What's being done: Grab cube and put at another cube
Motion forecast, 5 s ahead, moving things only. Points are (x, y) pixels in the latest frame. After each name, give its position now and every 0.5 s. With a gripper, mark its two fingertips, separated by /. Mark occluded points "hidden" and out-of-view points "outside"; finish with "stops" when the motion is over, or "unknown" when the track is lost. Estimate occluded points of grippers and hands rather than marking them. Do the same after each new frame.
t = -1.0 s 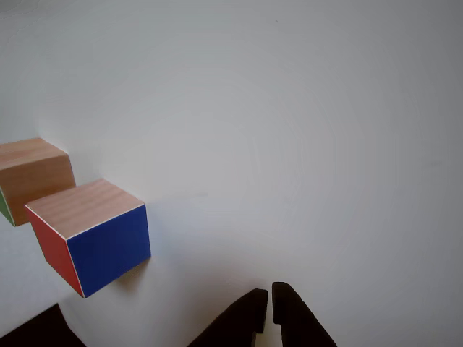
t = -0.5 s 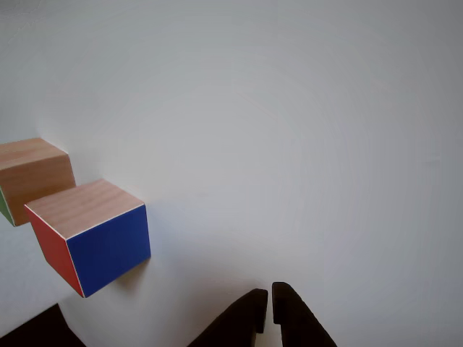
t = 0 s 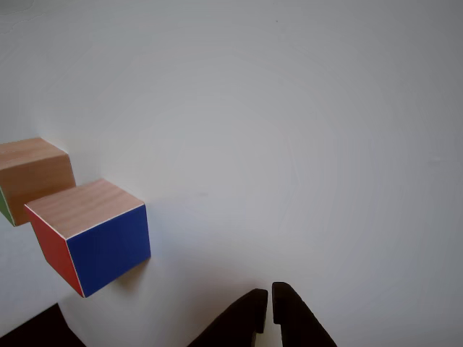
wooden cube with green face: (26, 179) (27, 182) (89, 170) (238, 115) (268, 138) (202, 183) (199, 241) (194, 254) (190, 265) (195, 265) (199, 265)
black robot gripper: (263, 291)/(276, 283) (263, 291)/(276, 283) (256, 289)/(276, 283) (208, 283)/(276, 282) (108, 286)/(277, 281) (37, 301)/(277, 279) (28, 303)/(277, 279) (60, 295)/(277, 279) (89, 288)/(277, 279) (105, 287)/(277, 279) (120, 286)/(278, 280)

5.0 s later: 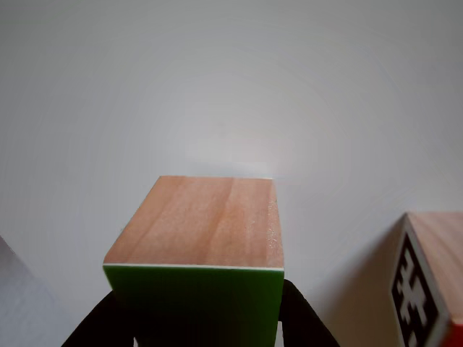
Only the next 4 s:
wooden cube with green face: (199, 265) (199, 265) (199, 265) (199, 265) (199, 265) (193, 259) (187, 253) (242, 219) (313, 179)
black robot gripper: (120, 286)/(278, 280) (120, 286)/(278, 279) (120, 286)/(278, 279) (120, 286)/(278, 279) (120, 286)/(278, 279) (105, 286)/(278, 278) (89, 286)/(278, 278) (93, 286)/(277, 279) (101, 286)/(277, 280)

